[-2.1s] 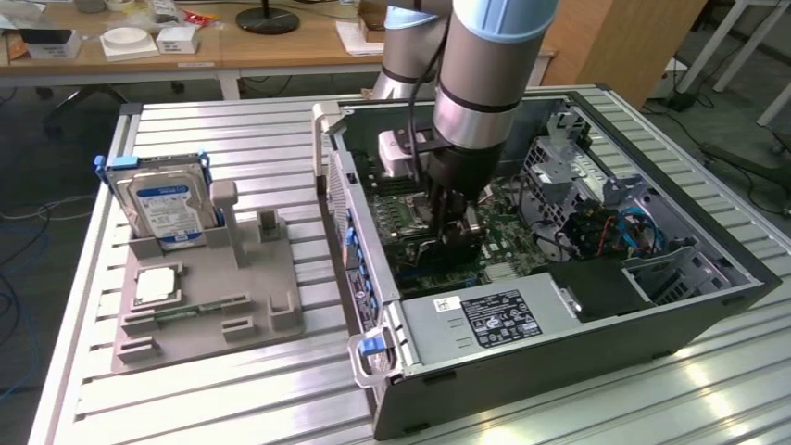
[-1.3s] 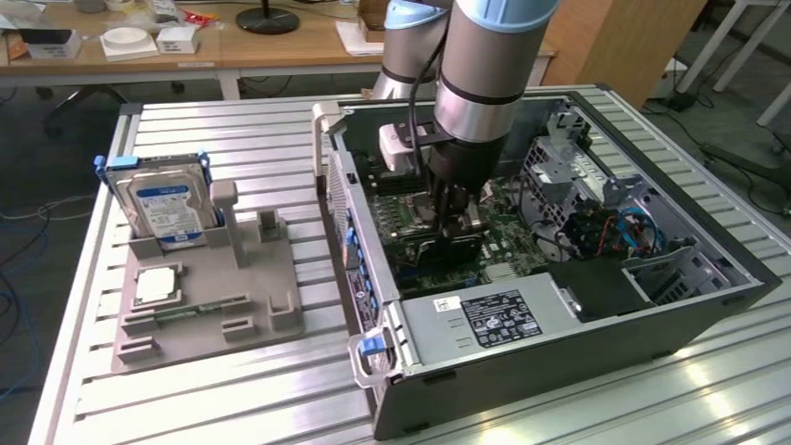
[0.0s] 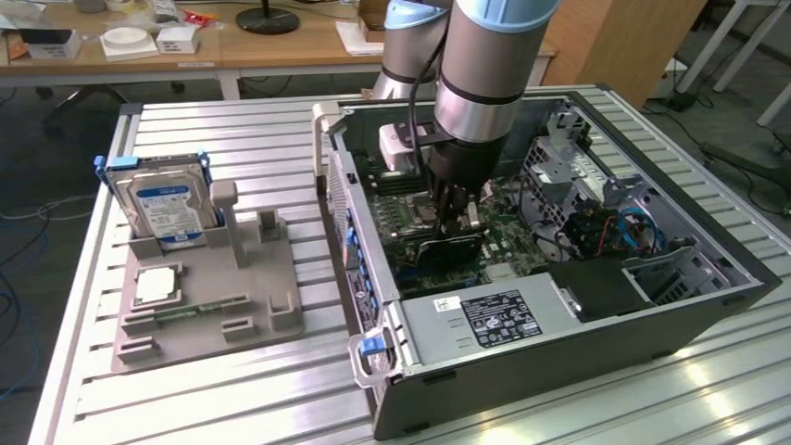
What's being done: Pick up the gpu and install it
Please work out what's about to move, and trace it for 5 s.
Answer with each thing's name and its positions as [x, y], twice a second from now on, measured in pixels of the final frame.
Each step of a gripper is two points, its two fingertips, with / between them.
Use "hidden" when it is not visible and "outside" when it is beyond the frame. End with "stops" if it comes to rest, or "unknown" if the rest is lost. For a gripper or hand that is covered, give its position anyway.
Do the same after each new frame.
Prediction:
gripper: [440, 237]/[440, 237] [440, 237]/[441, 237] [440, 237]/[440, 237] [431, 239]/[431, 239] [420, 240]/[420, 241] [408, 241]/[408, 241] [398, 240]/[398, 241] [391, 239]/[391, 239] [389, 237]/[389, 237] [386, 232]/[386, 232] [383, 228]/[383, 228]

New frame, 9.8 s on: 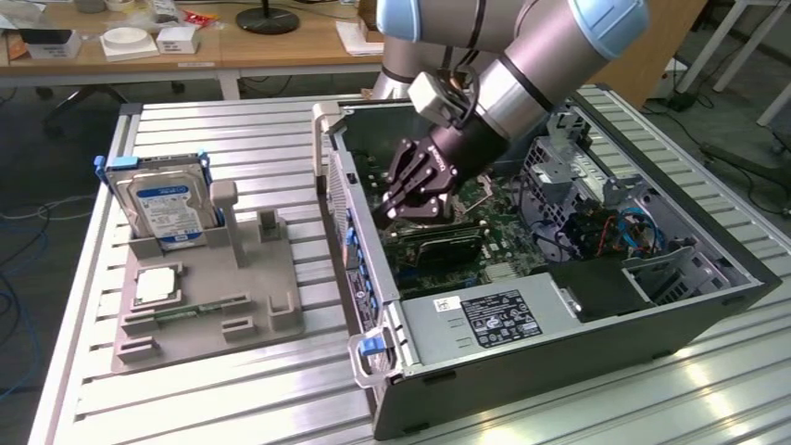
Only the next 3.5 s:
gripper: [377, 225]/[377, 226] [377, 228]/[377, 228] [376, 229]/[376, 229] [376, 231]/[376, 231] [379, 233]/[379, 233] [386, 232]/[386, 232] [390, 234]/[390, 234] [392, 236]/[393, 236]

